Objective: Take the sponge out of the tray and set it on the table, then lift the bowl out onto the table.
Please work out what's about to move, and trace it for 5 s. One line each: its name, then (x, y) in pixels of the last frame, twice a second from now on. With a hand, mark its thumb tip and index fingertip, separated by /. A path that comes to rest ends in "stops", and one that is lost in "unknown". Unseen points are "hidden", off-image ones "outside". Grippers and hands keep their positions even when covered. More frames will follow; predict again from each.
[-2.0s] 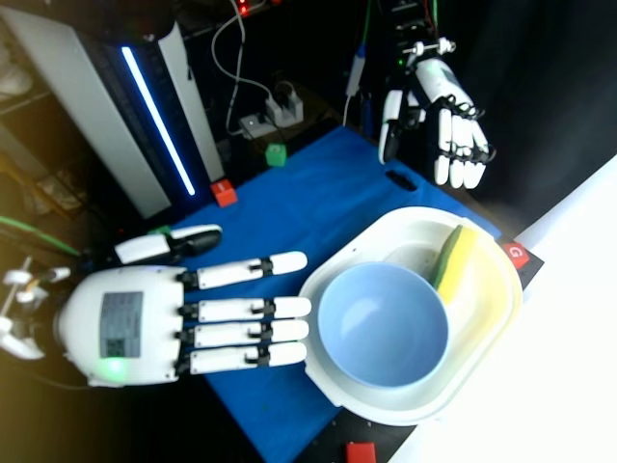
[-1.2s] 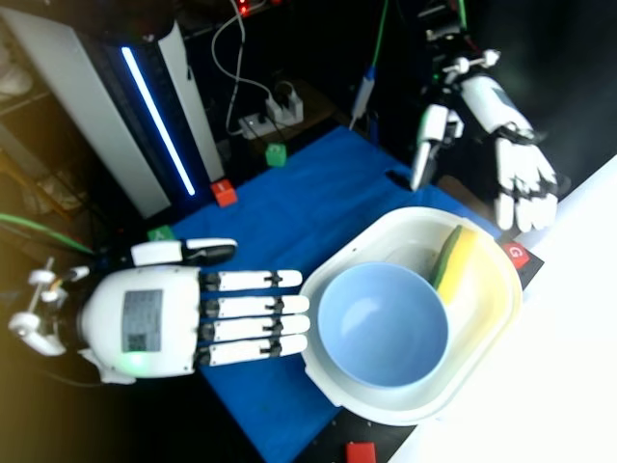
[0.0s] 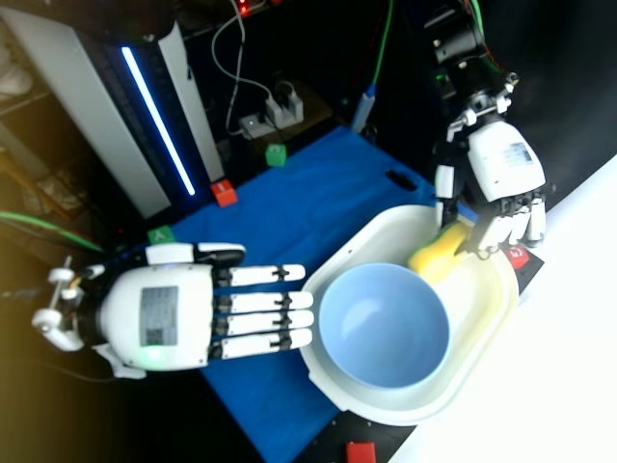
yellow and green sponge: (443, 254) (427, 222) (367, 150) (315, 151) (321, 172) (328, 194) stops
light blue bowl: (385, 325) (381, 325) (383, 320) (383, 320) (383, 320) (383, 320) (383, 320) (383, 320) (383, 320) (390, 324) (408, 334)
left robot hand: (245, 253)/(305, 271) (245, 257)/(302, 275) (243, 253)/(299, 273) (240, 256)/(297, 274) (240, 259)/(297, 275) (241, 266)/(296, 279) (238, 245)/(306, 258) (285, 239)/(352, 251) (314, 254)/(385, 273) (324, 283)/(385, 303) (350, 290)/(388, 295)
right robot hand: (441, 231)/(468, 252) (439, 198)/(463, 216) (392, 131)/(396, 158) (342, 140)/(339, 161) (340, 154)/(350, 179) (336, 157)/(364, 193) (358, 134)/(438, 143) (363, 140)/(459, 150) (362, 149)/(456, 163) (362, 153)/(453, 170) (360, 156)/(447, 176)

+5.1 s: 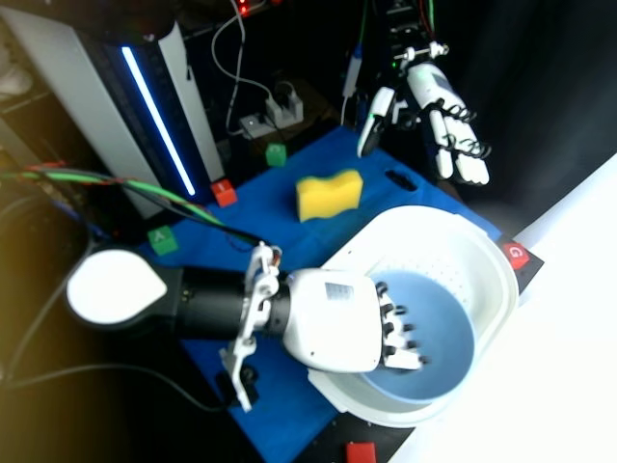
yellow and green sponge: (329, 196) (329, 196) (329, 196) (329, 196) (329, 196) (329, 196) (329, 196) (329, 196) (329, 196) (329, 186) (331, 181)
light blue bowl: (412, 336) (405, 333) (391, 342) (368, 336) (344, 330) (321, 323) (312, 285) (303, 246) (297, 227) (287, 235) (286, 235)
white perforated tray: (409, 316) (406, 317) (406, 317) (403, 321) (400, 324) (397, 327) stops
left robot hand: (355, 291)/(389, 293) (358, 279)/(384, 282) (347, 270)/(378, 274) (345, 252)/(376, 255) (344, 235)/(373, 236) (342, 217)/(371, 217) (327, 189)/(357, 184) (313, 161)/(342, 151) (304, 154)/(332, 138) (283, 163)/(320, 161) (245, 175)/(293, 189)
right robot hand: (360, 156)/(445, 177) (361, 155)/(442, 178) (360, 155)/(439, 178) (360, 155)/(439, 178) (360, 155)/(439, 177) (361, 155)/(440, 176) (357, 154)/(438, 175) (354, 153)/(437, 174) (354, 147)/(443, 175) (357, 152)/(438, 173) (357, 145)/(435, 161)

